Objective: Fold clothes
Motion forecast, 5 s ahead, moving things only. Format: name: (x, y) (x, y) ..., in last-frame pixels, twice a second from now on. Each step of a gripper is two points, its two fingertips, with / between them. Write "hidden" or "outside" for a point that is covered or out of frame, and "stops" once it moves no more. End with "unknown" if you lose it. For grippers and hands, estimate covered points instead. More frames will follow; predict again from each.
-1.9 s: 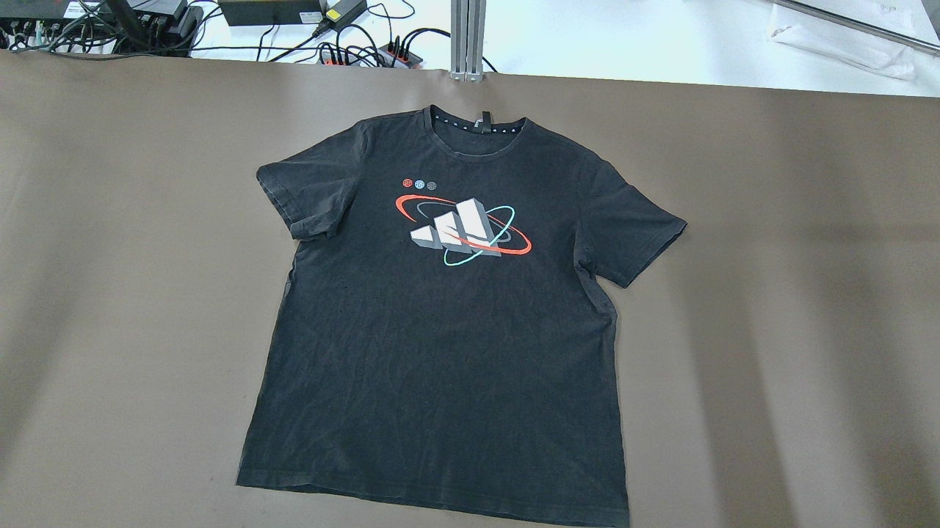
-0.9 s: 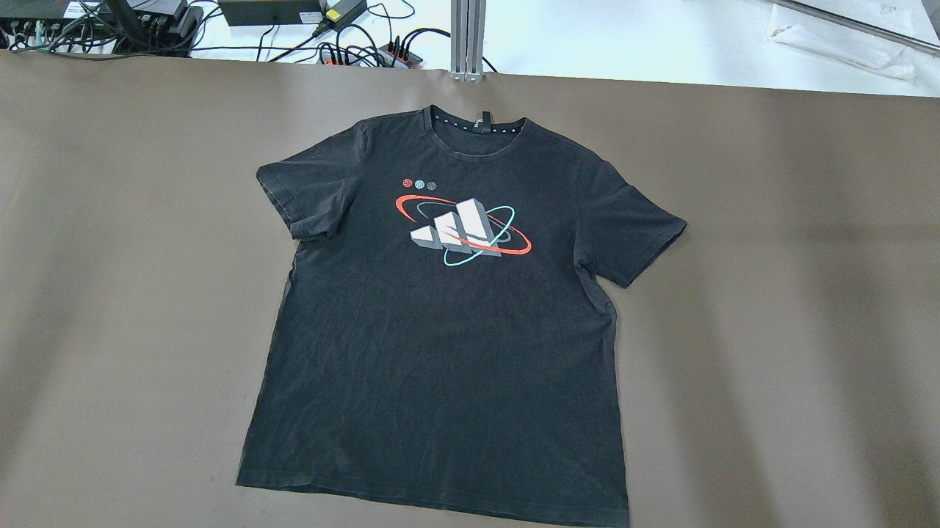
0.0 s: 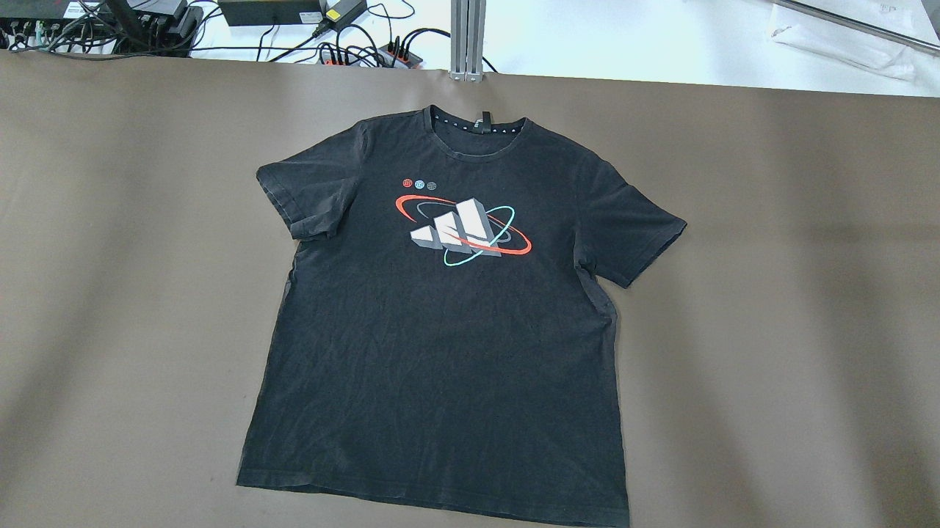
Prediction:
robot's left gripper: outside outside/(29, 60) (106, 45)/(154, 58) (184, 96)/(227, 102) (227, 114)/(271, 121) (239, 108)/(282, 115) (241, 109)/(284, 117) (244, 107)/(288, 115) stops
robot's right gripper: outside outside (924, 124)/outside (854, 130)/(910, 114) (792, 162)/(842, 152) (727, 193)/(772, 190) (689, 212)/(733, 213) (674, 217)/(717, 219) (665, 217)/(706, 219) (668, 223)/(674, 224) (660, 203)/(661, 203)

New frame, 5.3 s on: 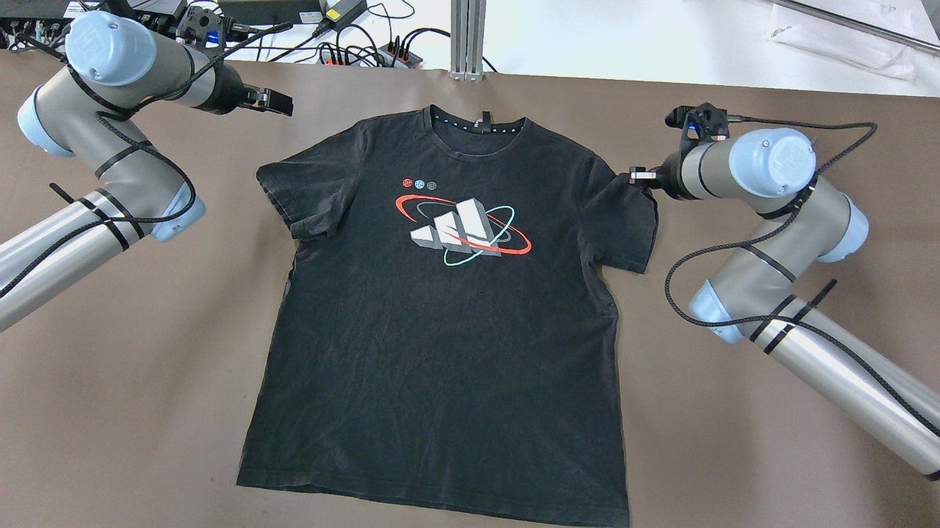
robot's left gripper: (247, 103)/(290, 110) (245, 103)/(288, 111) (240, 105)/(284, 112) (238, 104)/(282, 111) (240, 104)/(284, 111) (249, 110)/(292, 117) (251, 145)/(292, 154) (246, 159)/(287, 170) (250, 169)/(291, 180) (257, 172)/(285, 180) (273, 175)/(276, 176)
robot's right gripper: (640, 181)/(641, 181) (574, 165)/(575, 165) (516, 168)/(517, 168) (514, 160)/(515, 160) (504, 153)/(506, 153) (498, 151)/(533, 156) (516, 148)/(561, 155) (519, 149)/(564, 157) (521, 151)/(566, 158) (526, 154)/(572, 161) (530, 157)/(576, 164)

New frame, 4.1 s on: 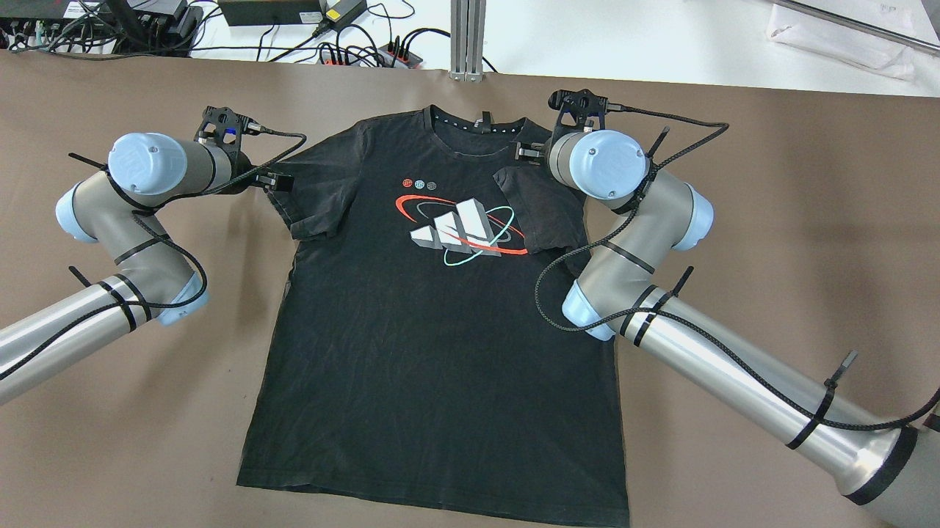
robot's left gripper: (251, 170)/(290, 181) (261, 174)/(282, 180) (278, 173)/(280, 173) (300, 159)/(302, 159) (357, 159)/(359, 160) (388, 170)/(391, 171) (402, 165)/(404, 165) (388, 161)/(408, 164) (363, 143)/(410, 147) (326, 167)/(371, 164) (258, 211)/(303, 204)
robot's right gripper: (522, 151)/(567, 159) (528, 154)/(573, 162) (531, 157)/(577, 164) (532, 157)/(578, 164) (533, 158)/(578, 165) (534, 159)/(579, 166) (534, 159)/(580, 166) (534, 159)/(579, 166) (523, 162)/(569, 169) (556, 192)/(601, 200) (585, 271)/(630, 280)

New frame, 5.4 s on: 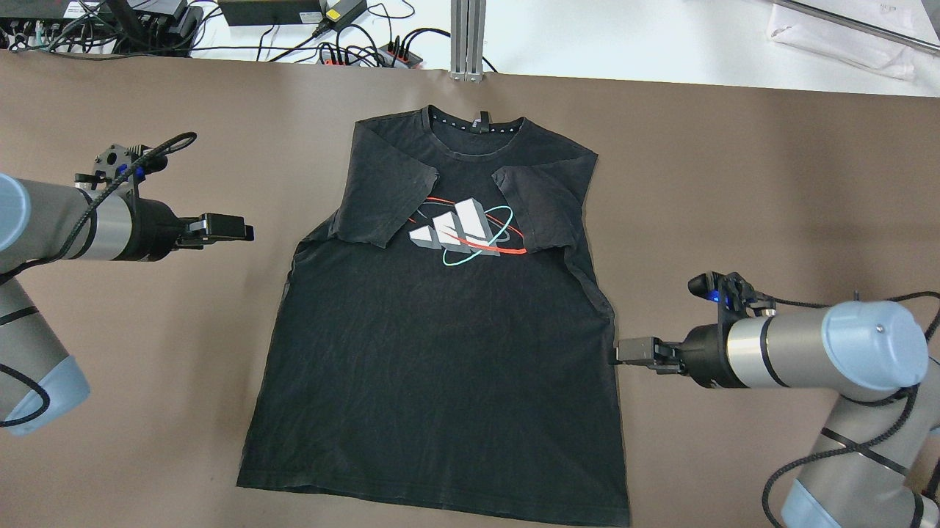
robot's left gripper: (206, 241)/(252, 233) (180, 265)/(227, 257) (167, 268)/(215, 260) (164, 266)/(213, 258) (164, 265)/(212, 257) (171, 283)/(219, 275) (204, 367)/(253, 360) (221, 432)/(270, 426) (225, 449)/(273, 444) (231, 464)/(277, 461) (234, 466)/(273, 464)
robot's right gripper: (611, 354)/(655, 364) (604, 435)/(648, 442) (589, 483)/(634, 488) (593, 497)/(636, 501) (599, 501)/(617, 503) (599, 499)/(600, 499) (598, 485)/(599, 485) (593, 472)/(594, 472) stops

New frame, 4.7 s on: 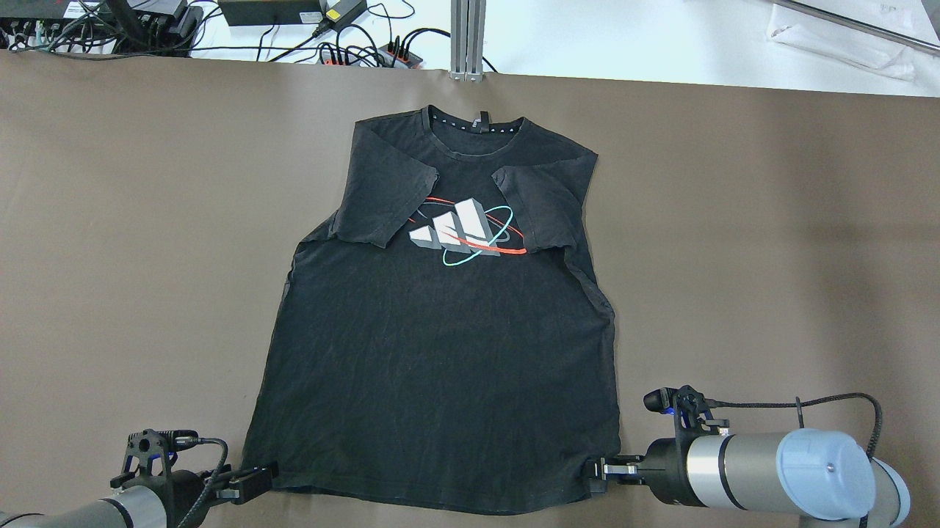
black t-shirt: (445, 323) (445, 323) (445, 323) (449, 331) (454, 363) (459, 380) (462, 359) (465, 338) (465, 322) (465, 306) (464, 292)
robot's left gripper: (233, 468)/(277, 466) (247, 464)/(267, 463) (264, 467)/(266, 466) (266, 457)/(268, 457) (262, 494)/(263, 494) (237, 490)/(238, 491) (274, 394)/(275, 394) (293, 312)/(295, 312) (292, 268)/(293, 268) (278, 221)/(280, 220) (287, 195)/(288, 194)
robot's right gripper: (590, 469)/(591, 469) (588, 469)/(589, 469) (584, 468)/(586, 469) (606, 478)/(607, 478) outside (639, 520)/(639, 520) (637, 397)/(638, 398) (640, 342)/(641, 343) (646, 299)/(646, 300) (648, 253)/(649, 253) (645, 219)/(646, 220)

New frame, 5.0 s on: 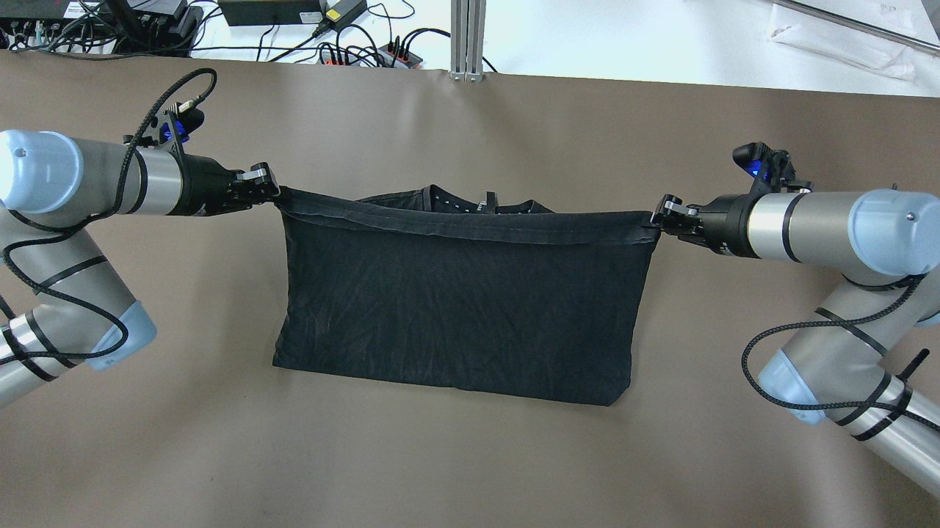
black t-shirt: (464, 292) (464, 290) (464, 289) (464, 290) (463, 291) (463, 292) (463, 292) (463, 292) (455, 299) (452, 325) (454, 356)
robot's left gripper: (287, 195)/(288, 195) (291, 191)/(292, 190) (305, 184)/(306, 183) (289, 191)/(314, 176) (283, 191)/(320, 169) (282, 189)/(320, 167) (283, 188)/(320, 165) (282, 184)/(319, 162) (280, 183)/(317, 160) (275, 181)/(312, 158) (260, 183)/(296, 159)
robot's right gripper: (644, 220)/(645, 221) (651, 211)/(652, 212) (636, 203)/(638, 205) (628, 195)/(661, 216) (608, 247)/(648, 270) (604, 319)/(646, 339) (596, 352)/(638, 370) (603, 363)/(624, 372) (597, 378)/(598, 379) (557, 448)/(559, 449) (522, 514)/(528, 515)

